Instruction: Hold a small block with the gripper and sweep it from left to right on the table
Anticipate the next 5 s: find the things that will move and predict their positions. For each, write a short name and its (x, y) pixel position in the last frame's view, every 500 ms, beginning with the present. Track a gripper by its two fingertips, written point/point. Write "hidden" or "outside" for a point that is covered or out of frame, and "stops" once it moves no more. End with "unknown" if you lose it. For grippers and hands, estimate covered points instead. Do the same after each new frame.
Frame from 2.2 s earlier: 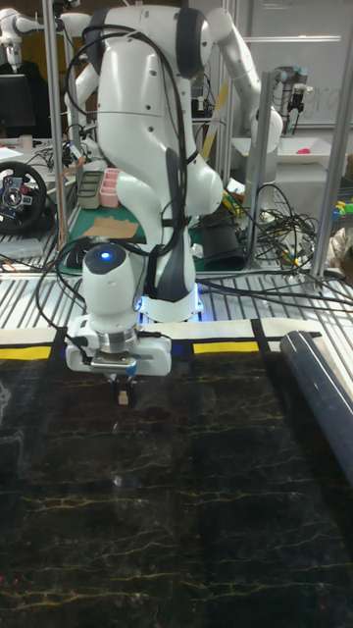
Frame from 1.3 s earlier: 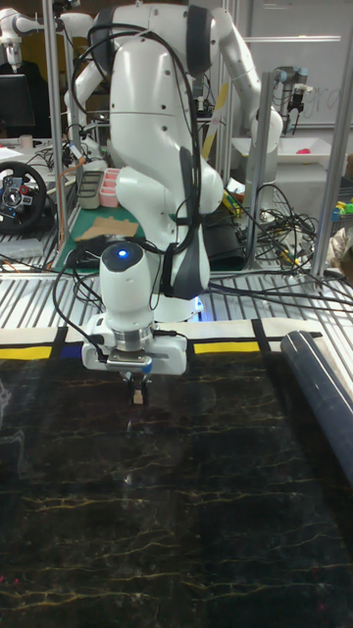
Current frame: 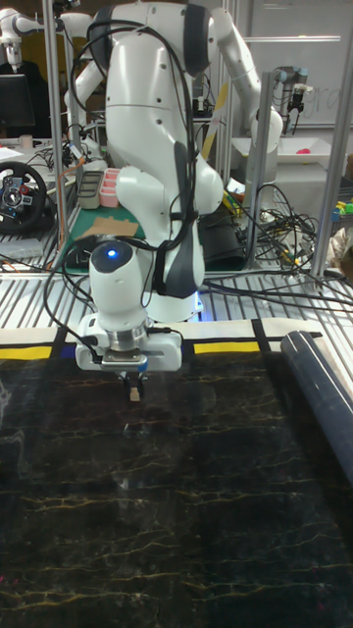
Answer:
small wooden block: (135, 394) (134, 396) (134, 397) (135, 398) (136, 399) (136, 400) (138, 400) (142, 400) (149, 399) (155, 398) (160, 397)
robot gripper: (128, 395)/(142, 395) (128, 397)/(141, 396) (128, 399)/(141, 398) (128, 400)/(142, 400) (129, 402)/(143, 401) (130, 403)/(144, 402) (132, 404)/(145, 403) (136, 404)/(149, 403) (142, 403)/(156, 402) (148, 401)/(162, 401) (154, 399)/(167, 399)

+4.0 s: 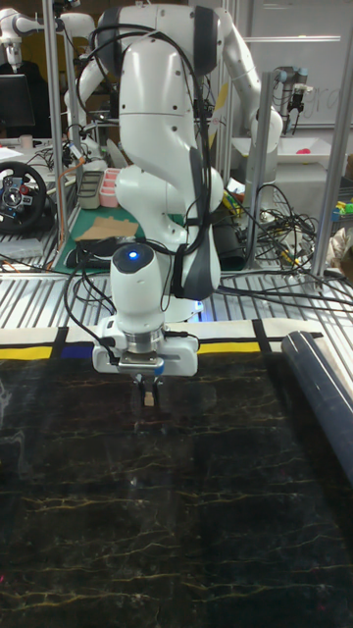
small wooden block: (149, 399) (155, 398) (160, 397) (166, 396) (175, 392) (184, 389) (194, 385) (207, 381) (209, 380) (206, 381) (193, 384)
robot gripper: (142, 403)/(156, 402) (148, 401)/(162, 401) (154, 399)/(167, 399) (159, 397)/(173, 397) (168, 394)/(182, 394) (178, 391)/(191, 391) (187, 387)/(201, 388) (200, 383)/(214, 383) (203, 382)/(216, 382) (200, 382)/(213, 383) (186, 385)/(200, 385)

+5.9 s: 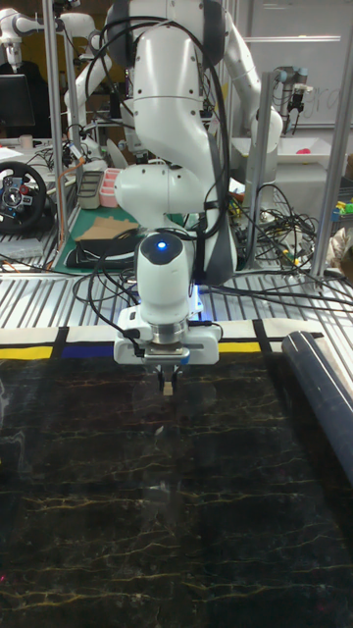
small wooden block: (168, 388) (168, 388) (168, 388) (168, 388) (169, 392) (171, 396) (171, 398) (171, 399) (172, 400) stops
robot gripper: (162, 390)/(175, 390) (161, 390)/(175, 390) (161, 390)/(174, 390) (161, 390)/(174, 390) (163, 394)/(176, 394) (164, 399)/(177, 399) (165, 401)/(178, 401) (165, 402)/(178, 402) (166, 403)/(179, 403) (167, 403)/(180, 403) (168, 404)/(181, 404)

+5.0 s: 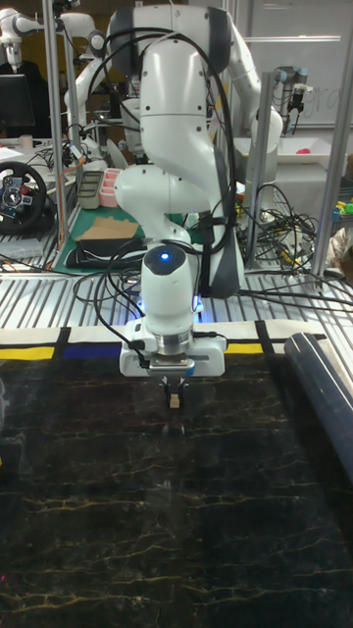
small wooden block: (174, 401) (175, 402) (179, 401) (185, 400) (190, 399) (196, 397) (201, 395) (205, 393) stops
robot gripper: (168, 404)/(181, 404) (169, 404)/(182, 404) (172, 404)/(186, 404) (178, 403)/(191, 403) (184, 402)/(197, 402) (190, 400)/(203, 400) (195, 398)/(208, 398) (199, 396)/(212, 396) (199, 397)/(213, 397) (199, 397)/(214, 397) (197, 397)/(219, 397)

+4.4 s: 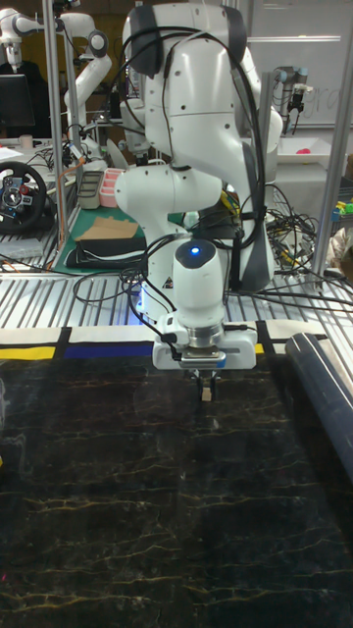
robot gripper: (200, 397)/(213, 397) (198, 397)/(218, 397) (196, 397)/(222, 397) (194, 398)/(227, 396) (192, 398)/(231, 396) (189, 396)/(234, 394) (183, 386)/(228, 385) (175, 375)/(221, 375) (165, 362)/(213, 363) (158, 369)/(195, 370) (150, 376)/(178, 376)

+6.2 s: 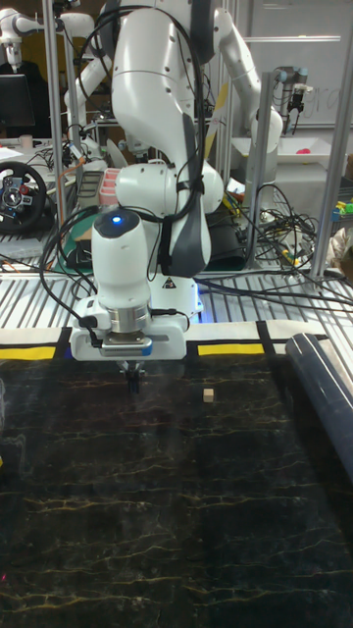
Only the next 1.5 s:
robot gripper: (131, 392)/(136, 392) (128, 380)/(133, 380) (124, 368)/(129, 368) (115, 338)/(120, 338)

